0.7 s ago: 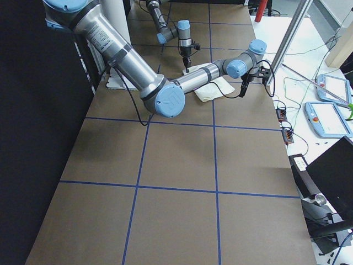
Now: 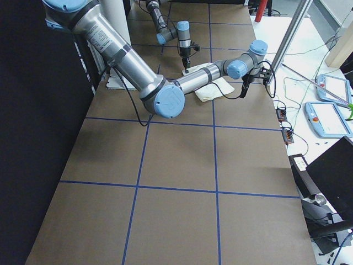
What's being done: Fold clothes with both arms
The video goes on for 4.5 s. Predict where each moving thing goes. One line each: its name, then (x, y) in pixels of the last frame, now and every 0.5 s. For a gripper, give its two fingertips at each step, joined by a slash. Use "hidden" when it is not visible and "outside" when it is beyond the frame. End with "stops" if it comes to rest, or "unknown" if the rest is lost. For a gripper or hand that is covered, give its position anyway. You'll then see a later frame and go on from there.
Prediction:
robot's left gripper: (187, 73)/(187, 73) (190, 62)/(192, 63) (201, 37)/(201, 41) (209, 17)/(208, 22) outside/(208, 3) outside outside/(202, 1) stops
robot's right gripper: (244, 86)/(242, 97) (242, 93)/(240, 106) (232, 117)/(233, 131) (214, 151)/(216, 169) (200, 164)/(202, 183) (199, 162)/(200, 181) (200, 162)/(201, 181) (196, 166)/(196, 187) stops

